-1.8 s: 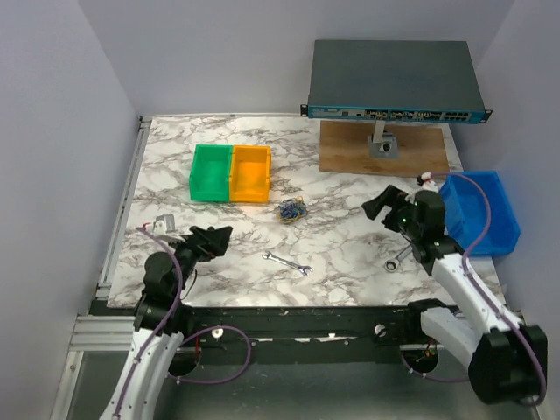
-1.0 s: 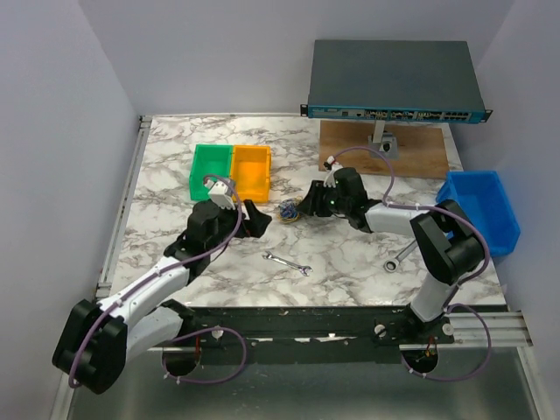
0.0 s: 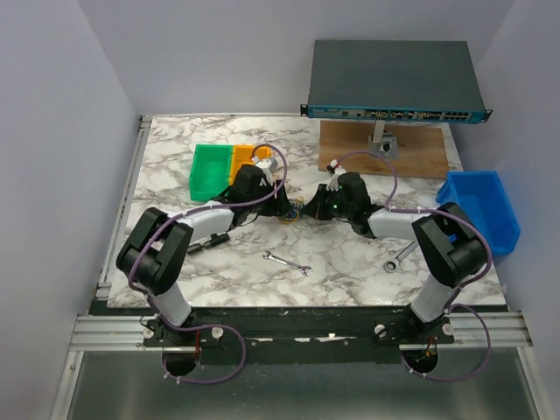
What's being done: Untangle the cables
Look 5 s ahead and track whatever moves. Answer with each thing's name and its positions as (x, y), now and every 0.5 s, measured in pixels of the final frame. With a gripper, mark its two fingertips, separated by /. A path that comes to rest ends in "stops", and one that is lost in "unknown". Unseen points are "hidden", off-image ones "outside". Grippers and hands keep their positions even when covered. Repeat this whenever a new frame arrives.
tangled bundle of blue, yellow and dark cables: (291, 210) (285, 217) (280, 223) (279, 225) (279, 225) (291, 219) (313, 209) (317, 213) (320, 216) (322, 218) (318, 211)
thin dark purple cable: (291, 210) (284, 216) (278, 222) (278, 224) (277, 225) (286, 219) (304, 208) (311, 213) (318, 216) (317, 218) (307, 211)
robot's left gripper: (278, 207)/(292, 208) (268, 209)/(268, 209) (269, 213)/(269, 213) (269, 218)/(269, 218) (269, 220)/(269, 220) (265, 216)/(265, 216) (245, 212)/(246, 212) (271, 202)/(288, 206) (295, 197)/(311, 201) (311, 204)/(324, 207) (298, 210)/(298, 210)
robot's right gripper: (302, 211)/(302, 211) (323, 204)/(324, 204) (321, 207)/(343, 207) (298, 213)/(312, 212) (285, 219)/(294, 218) (309, 205)/(309, 205) (348, 201)/(348, 201) (326, 206)/(343, 208) (336, 205)/(352, 208) (335, 210)/(346, 212) (352, 199)/(352, 199)

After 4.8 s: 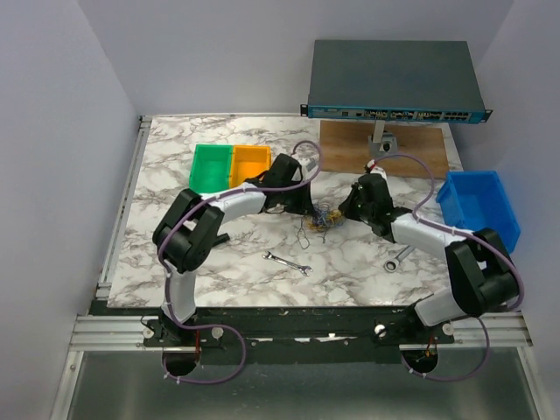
tangled bundle of blue, yellow and dark cables: (322, 220) (308, 211) (291, 218) (295, 219) (290, 219) (290, 219) (290, 219) (284, 215) (278, 214) (280, 223) (299, 220)
thin dark purple cable: (317, 219) (295, 210) (277, 213) (281, 216) (279, 217) (279, 217) (279, 218) (273, 218) (264, 219) (266, 223) (289, 218)
robot's left gripper: (313, 213)/(314, 213) (271, 203)/(271, 203) (266, 205)/(266, 205) (262, 215)/(270, 215) (268, 189)/(284, 192) (278, 205)/(294, 207) (282, 217)/(292, 219) (285, 217)/(286, 217) (257, 213)/(257, 212) (266, 215)/(266, 215) (293, 210)/(293, 210)
robot's right gripper: (342, 206)/(342, 206) (372, 195)/(372, 195) (361, 201)/(379, 209) (329, 215)/(344, 218) (311, 223)/(325, 228) (311, 217)/(322, 223) (309, 210)/(319, 215) (312, 215)/(312, 215) (380, 203)/(380, 203) (356, 202)/(372, 210) (317, 217)/(328, 217)

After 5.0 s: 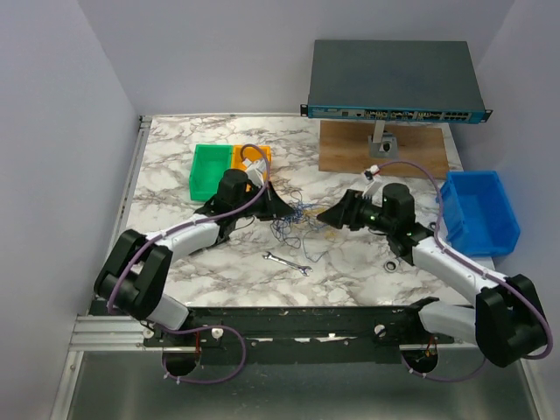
tangled bundle of blue, yellow and dark cables: (299, 220) (304, 217) (304, 219) (327, 221) (338, 223) (339, 222) (338, 225) (332, 221) (312, 210) (311, 214) (308, 214)
thin dark purple cable: (289, 218) (295, 215) (295, 216) (322, 221) (333, 223) (333, 223) (332, 226) (322, 221) (286, 206) stops
robot's left gripper: (293, 210)/(293, 210) (299, 207)/(300, 207) (302, 207)/(303, 207) (281, 202)/(281, 202) (287, 208)/(300, 209) (310, 222)/(323, 222) (320, 222)/(331, 222) (307, 221)/(307, 221) (259, 207)/(259, 207) (262, 207)/(263, 207) (268, 209)/(268, 209)
robot's right gripper: (318, 216)/(329, 216) (306, 225)/(315, 226) (306, 215)/(308, 215) (336, 215)/(336, 215) (346, 215)/(346, 215) (350, 229)/(350, 229) (351, 233)/(351, 233) (357, 229)/(357, 229) (393, 217)/(393, 217) (365, 207)/(384, 215) (313, 209)/(329, 207)

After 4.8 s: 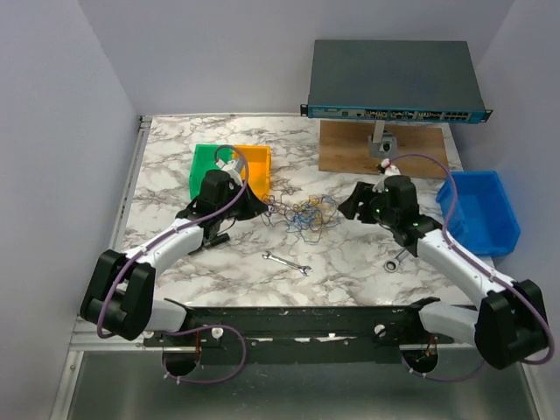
tangled bundle of blue, yellow and dark cables: (306, 215) (310, 212) (331, 214) (355, 223) (343, 227) (339, 228) (339, 229) (339, 229) (352, 226) (356, 222) (355, 221)
thin dark purple cable: (283, 210) (282, 207) (282, 209) (286, 218) (295, 224) (297, 224) (301, 223) (301, 223) (299, 219) (287, 208) (280, 203)
robot's left gripper: (267, 207)/(267, 207) (269, 208)/(269, 208) (243, 204)/(243, 204) (226, 203)/(226, 202) (234, 202)/(245, 198) (254, 205)/(272, 204) (272, 211)/(289, 215) (279, 209)/(292, 214) (271, 218)/(271, 218) (235, 201)/(235, 201) (242, 192)/(242, 192)
robot's right gripper: (338, 207)/(355, 209) (310, 217)/(318, 215) (366, 199)/(366, 199) (388, 208)/(399, 219) (332, 194)/(352, 195) (314, 214)/(334, 210) (328, 214)/(328, 214) (327, 213)/(327, 213) (357, 206)/(357, 206) (400, 208)/(400, 208) (336, 196)/(356, 198)

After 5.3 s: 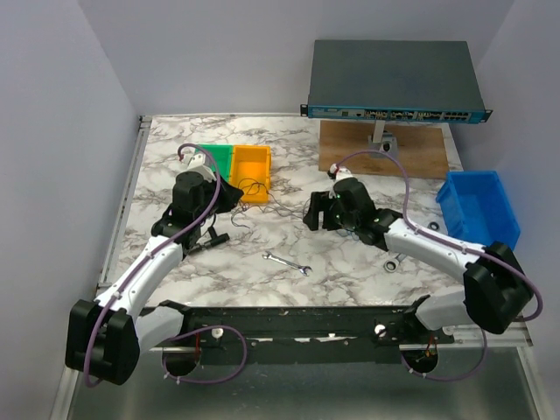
tangled bundle of blue, yellow and dark cables: (353, 222) (353, 222) (351, 222) (350, 220) (349, 218) (349, 218) (339, 219) (324, 223) (321, 228) stops
thin dark purple cable: (277, 200) (273, 200) (286, 195) (294, 192) (296, 189) (301, 182) (319, 175) (333, 170) (315, 164) (298, 163) (268, 165)
robot's left gripper: (242, 191)/(242, 191) (246, 193)/(246, 193) (246, 192)/(248, 192) (246, 199)/(268, 200) (262, 185)/(287, 191) (269, 175)/(295, 181) (267, 178)/(283, 177) (246, 182)/(246, 182) (251, 183)/(267, 183) (234, 189)/(255, 185) (216, 200)/(236, 190)
robot's right gripper: (304, 219)/(324, 216) (280, 207)/(297, 200) (290, 191)/(290, 191) (307, 155)/(307, 155) (302, 162)/(302, 162) (300, 161)/(300, 161) (336, 134)/(336, 134) (396, 125)/(396, 125) (358, 131)/(358, 131) (303, 138)/(303, 138) (269, 127)/(269, 127)

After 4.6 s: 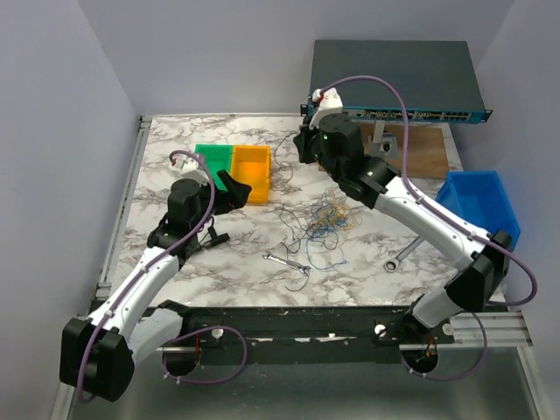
tangled bundle of blue, yellow and dark cables: (321, 228) (321, 228) (321, 228) (321, 228) (321, 228) (321, 228) (321, 228) (321, 228) (326, 224) (339, 218) (353, 226)
thin dark purple cable: (283, 164) (264, 165) (245, 166) (238, 175) (244, 181) (247, 177) (250, 174) stops
robot's left gripper: (228, 191)/(250, 186) (214, 200)/(235, 190) (211, 202)/(232, 191) (207, 203)/(227, 192) (205, 204)/(225, 194) (208, 204)/(229, 193) (232, 201)/(252, 194) (266, 209)/(287, 208) (281, 205)/(281, 205) (251, 192)/(251, 192) (227, 154)/(227, 154)
robot's right gripper: (296, 138)/(296, 138) (264, 125)/(264, 125) (245, 136)/(245, 136) (222, 156)/(222, 156) (230, 167)/(234, 167) (238, 155)/(249, 154) (277, 172)/(296, 169) (327, 207)/(352, 208) (330, 216)/(336, 217) (354, 190)/(354, 190) (375, 200)/(392, 212)

